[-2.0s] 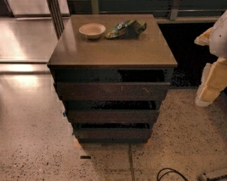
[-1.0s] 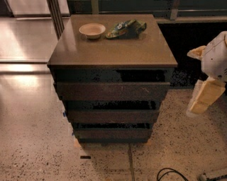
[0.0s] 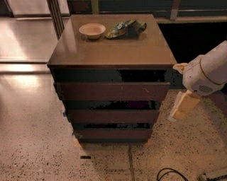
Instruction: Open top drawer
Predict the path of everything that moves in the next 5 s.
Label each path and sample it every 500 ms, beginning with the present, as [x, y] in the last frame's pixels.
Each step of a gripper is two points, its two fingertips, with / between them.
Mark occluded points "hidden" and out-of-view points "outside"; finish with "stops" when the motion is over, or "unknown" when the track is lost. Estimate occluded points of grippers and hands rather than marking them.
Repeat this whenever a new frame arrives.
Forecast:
robot gripper: [173, 67]/[172, 120] [168, 68]/[165, 118] [157, 68]/[156, 115] [150, 72]/[150, 117] [143, 80]/[144, 122] [139, 83]/[140, 123] [142, 79]/[140, 117] [141, 77]/[139, 115] [139, 73]/[138, 108] [138, 74]/[137, 109] [137, 75]/[137, 109]

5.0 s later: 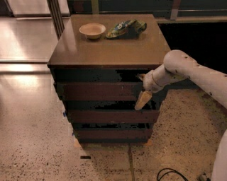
dark top drawer: [112, 91] [112, 91] [112, 91] [112, 93] [112, 96] [112, 97] [112, 102] [112, 102] [112, 102] [112, 104] [112, 105]
robot gripper: [137, 75]/[137, 109] [137, 77]/[136, 110] [137, 79]/[137, 113] [136, 81]/[137, 115] [135, 85]/[137, 118] [135, 87]/[137, 123] [132, 95]/[137, 130] [132, 95]/[136, 130] [131, 95]/[136, 131] [130, 98]/[137, 134] [128, 101]/[137, 138]

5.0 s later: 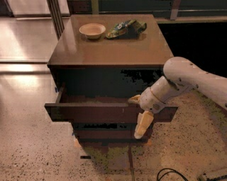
dark top drawer: [112, 105] [112, 105] [112, 106] [111, 109] [111, 110] [111, 110] [111, 110] [111, 110] [111, 111] stops
robot gripper: [128, 101]/[137, 138] [128, 101]/[137, 138] [128, 101]/[136, 138] [129, 107]/[140, 145] [127, 110]/[140, 147] [125, 108]/[137, 144] [123, 105]/[134, 141] [125, 108]/[135, 146] [126, 109]/[137, 147] [125, 111]/[137, 148] [125, 113]/[137, 150]

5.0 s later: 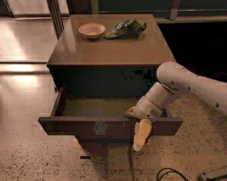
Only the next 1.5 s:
dark top drawer: [111, 113] [111, 115] [111, 116] [111, 118]
robot gripper: [125, 113]/[137, 150] [124, 117]/[136, 156] [123, 120]/[136, 161] [123, 122]/[136, 165]

